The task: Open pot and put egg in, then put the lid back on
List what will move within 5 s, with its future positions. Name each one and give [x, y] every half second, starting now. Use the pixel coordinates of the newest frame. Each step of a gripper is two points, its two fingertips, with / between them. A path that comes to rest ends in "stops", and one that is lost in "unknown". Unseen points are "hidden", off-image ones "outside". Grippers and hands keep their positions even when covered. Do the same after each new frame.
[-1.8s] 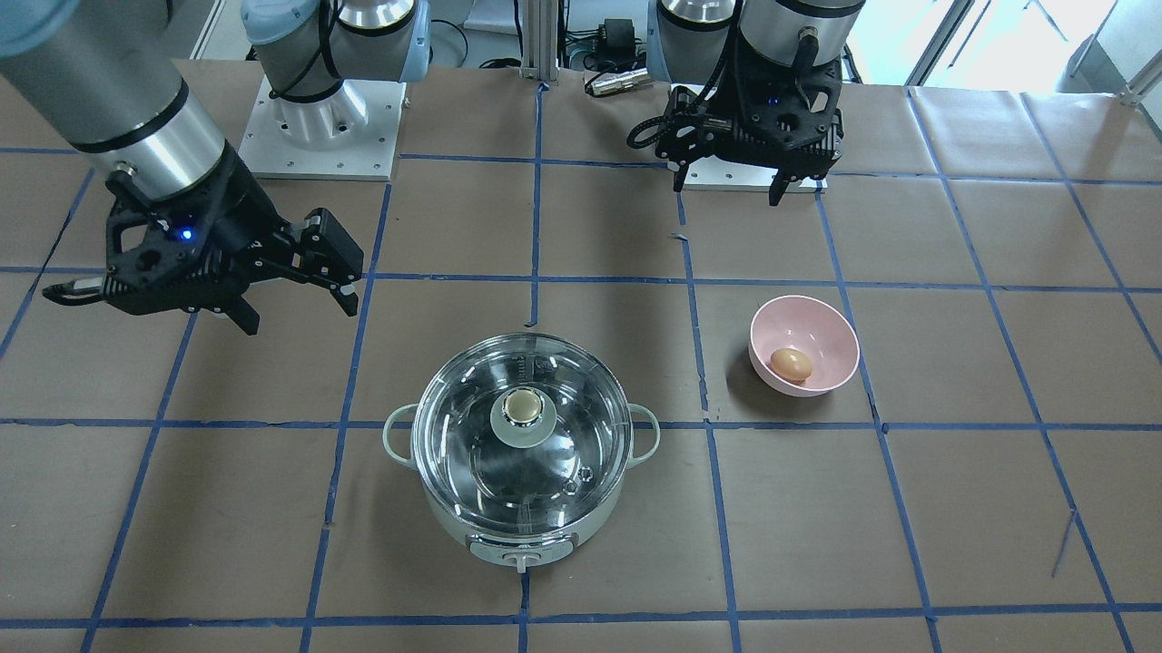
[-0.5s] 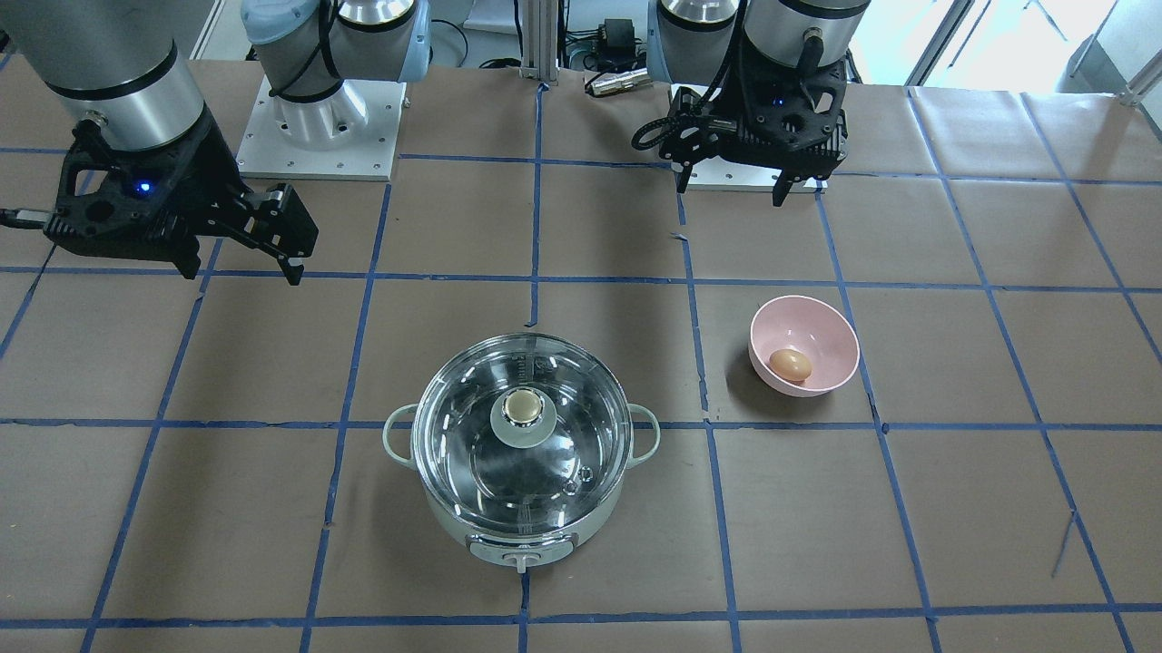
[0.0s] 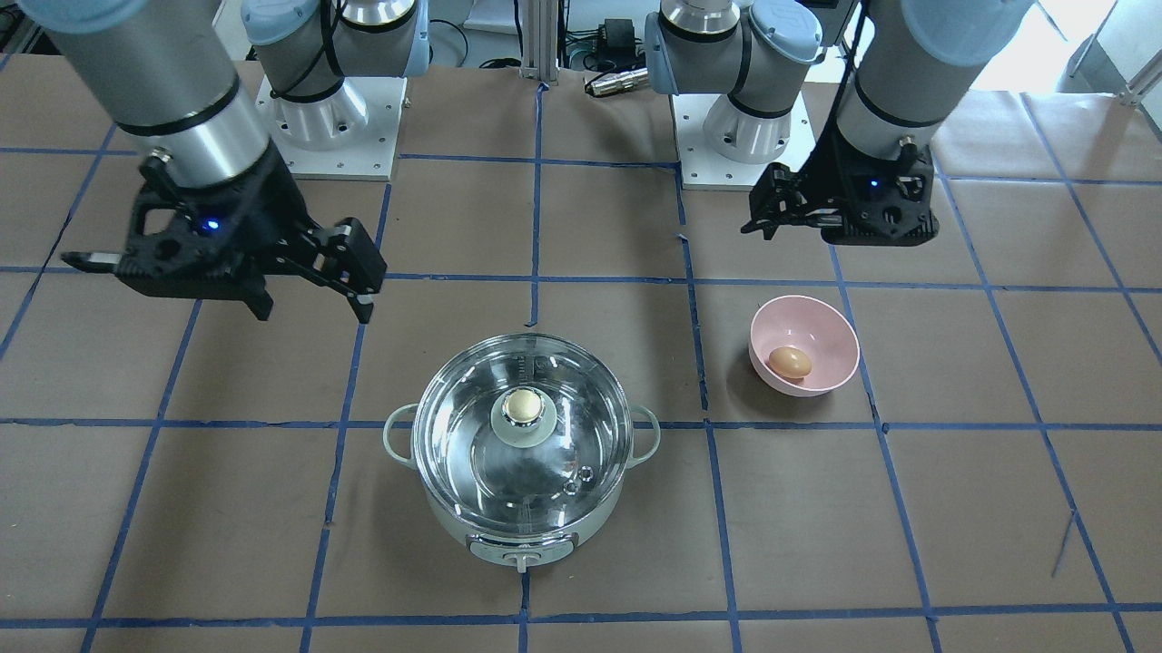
glass pot lid: [523, 430] [523, 430] [523, 431] [523, 432] [525, 432] [518, 429] [452, 408] [386, 388] [320, 367] [256, 345] [230, 333]
robot's left gripper: [844, 231]/[763, 230] [860, 274]/[791, 270] [833, 314]/[771, 309] [828, 345]/[767, 332] [822, 350]/[764, 330] [822, 353]/[765, 333] [824, 365]/[767, 345] [821, 373]/[764, 353] [818, 375]/[763, 356] stops
robot's right gripper: [356, 316]/[262, 311] [487, 406]/[400, 395] [552, 423]/[470, 414] [565, 428]/[487, 419] [559, 428]/[506, 421] [553, 425]/[509, 419] [532, 420]/[487, 415] [482, 405]/[434, 400] [339, 354]/[287, 349] [250, 324]/[197, 321] [237, 319]/[185, 318]

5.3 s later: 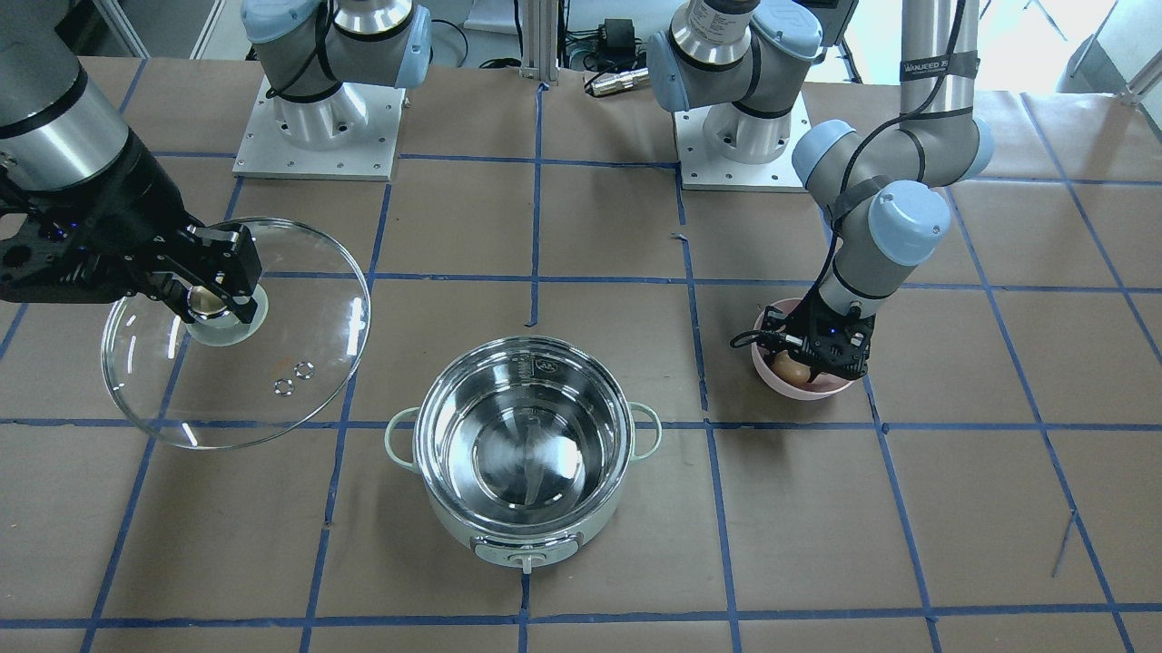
brown egg: [793, 368] [794, 368] [795, 367] [797, 350] [799, 337] hidden hidden hidden [530, 452] stops
robot's left gripper: [805, 376]/[767, 363] [805, 376]/[767, 363] [810, 377]/[771, 365] [814, 371]/[773, 359] [816, 345]/[772, 334] [745, 374]/[693, 367] [590, 444]/[536, 440] [551, 453]/[502, 448] [550, 448]/[503, 442] [559, 446]/[496, 439] [569, 427]/[494, 416]
robot's right gripper: [246, 318]/[194, 317] [246, 316]/[194, 315] [248, 317]/[197, 317] [262, 324]/[212, 324] [261, 324]/[211, 324] [264, 322]/[215, 323] stops

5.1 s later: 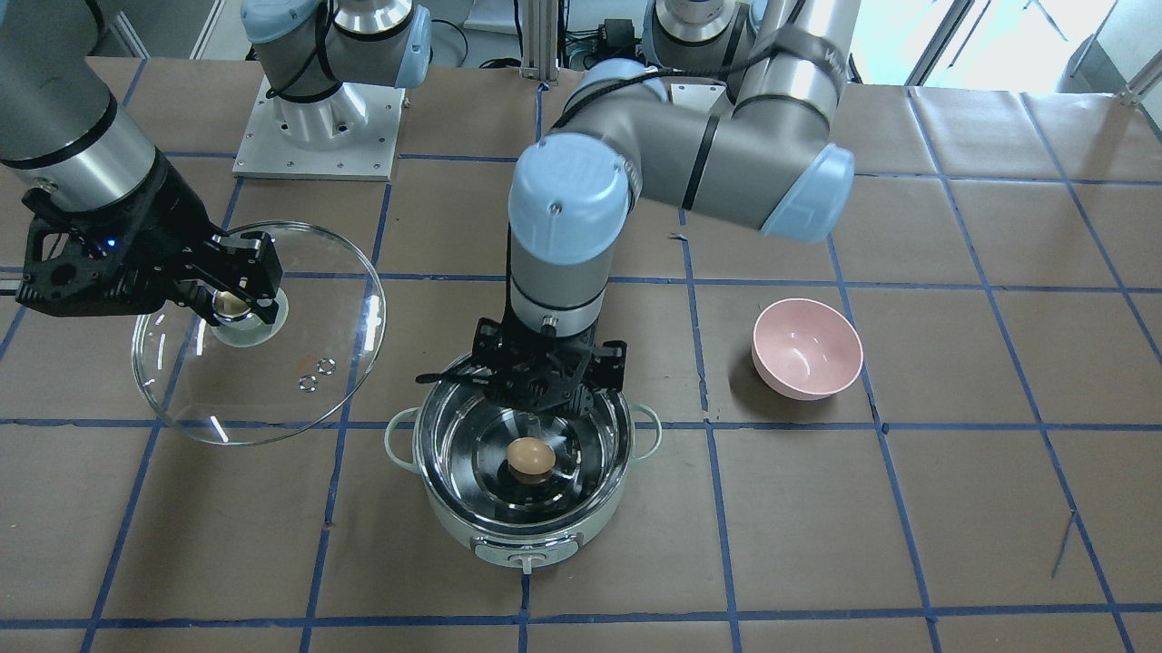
glass pot lid: [260, 332] [343, 366] [427, 401] [514, 434] stops
robot's left gripper: [585, 400]/[506, 387] [685, 284]/[597, 273] [760, 243]/[672, 232] [778, 223]/[692, 214] [791, 223]/[704, 216] stops
robot's right gripper: [270, 317]/[221, 318] [307, 326]/[258, 327] [459, 398]/[412, 392] [534, 429]/[490, 420] [552, 437]/[509, 428] [549, 434]/[506, 425] [547, 434]/[504, 425] [547, 433]/[504, 424] [552, 432]/[497, 420] [550, 429]/[491, 418] [532, 435]/[472, 426]

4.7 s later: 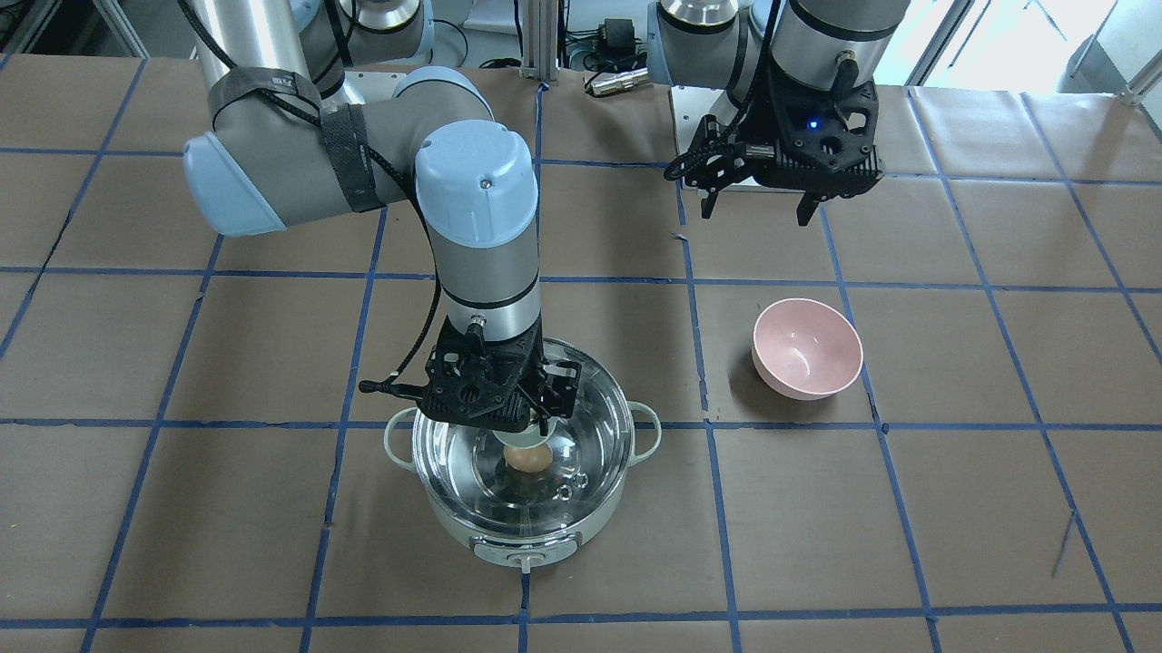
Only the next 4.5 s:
brown egg: [528, 455] [528, 455] [528, 455] [528, 455] [528, 455] [528, 455] hidden hidden hidden [541, 395]
robot's right gripper: [541, 432]/[481, 422] [531, 435]/[470, 426] [534, 442]/[473, 432] [535, 454]/[473, 445] [530, 450]/[468, 442] [521, 446]/[460, 438] [518, 445]/[457, 437] [506, 455]/[444, 445] [502, 455]/[439, 445] [440, 437]/[370, 427]

